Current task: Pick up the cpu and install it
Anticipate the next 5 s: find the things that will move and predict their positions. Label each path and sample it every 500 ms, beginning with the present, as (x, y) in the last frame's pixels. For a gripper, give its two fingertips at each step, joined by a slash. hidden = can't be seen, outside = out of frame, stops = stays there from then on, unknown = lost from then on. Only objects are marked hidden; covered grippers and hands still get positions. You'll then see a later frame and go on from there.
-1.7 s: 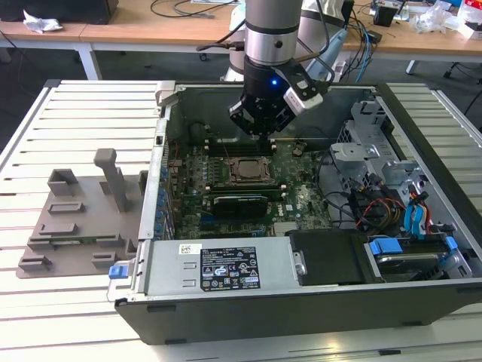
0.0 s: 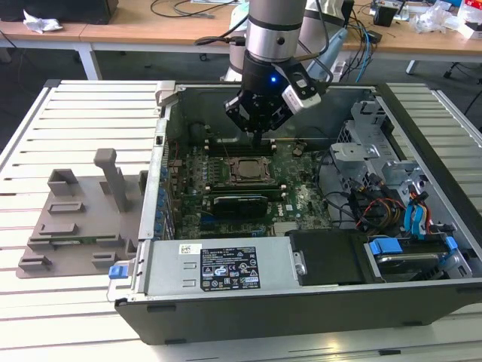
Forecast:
gripper: (255, 146)/(255, 146) (255, 145)/(255, 145) (255, 145)/(255, 145) (249, 145)/(249, 145) (246, 145)/(246, 145) (243, 144)/(243, 144) (240, 144)/(240, 144) (238, 144)/(238, 144) (235, 143)/(235, 144) (232, 143)/(232, 143) (219, 140)/(219, 140)

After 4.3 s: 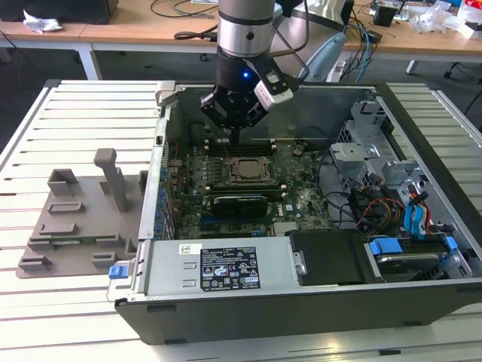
thin metal CPU socket lever: (225, 149) (225, 149) (225, 149) (226, 148) (227, 148) (228, 148) (229, 148) (234, 149) (240, 150) (245, 151) (245, 151)
gripper: (234, 143)/(233, 143) (223, 141)/(223, 141) (215, 140)/(214, 140) (214, 138)/(214, 138) (218, 138)/(218, 138) (222, 138)/(221, 138) (224, 138)/(224, 138) (227, 138)/(226, 138) (233, 138)/(233, 138) (235, 140)/(235, 140) (235, 142)/(235, 142)

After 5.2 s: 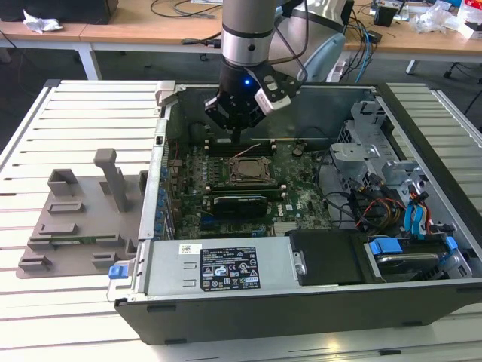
gripper: (235, 142)/(235, 142) (235, 143)/(235, 143) (235, 145)/(235, 145) (236, 147)/(236, 147) (241, 149)/(240, 150) (246, 152)/(245, 152) (255, 158)/(255, 158) (256, 157)/(256, 157) (257, 157)/(256, 157) (257, 160)/(257, 160) (258, 163)/(257, 163)

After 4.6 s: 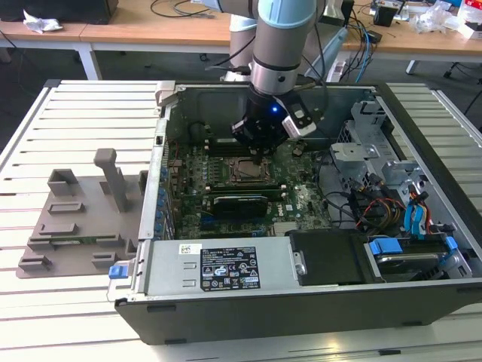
gripper: (257, 161)/(257, 161) (258, 163)/(257, 163) (258, 165)/(258, 165) (258, 166)/(258, 166) (258, 167)/(258, 167) (259, 163)/(259, 163) (259, 159)/(259, 159) (260, 153)/(260, 153) (261, 150)/(260, 150) (261, 146)/(261, 146) (262, 143)/(261, 143)

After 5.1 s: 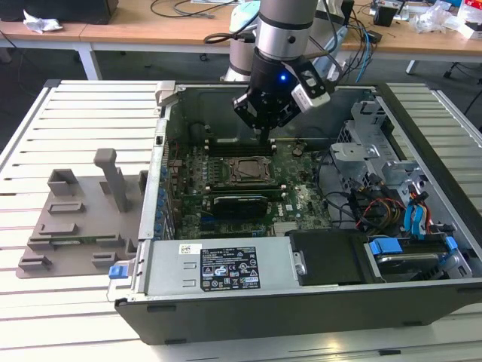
gripper: (262, 143)/(261, 143) (262, 142)/(261, 143) (262, 143)/(261, 143) (262, 145)/(262, 145) (263, 149)/(262, 149) (263, 150)/(262, 150) (263, 152)/(263, 152) (263, 154)/(263, 154) (264, 158)/(264, 158) (263, 161)/(263, 161) (261, 165)/(261, 165)

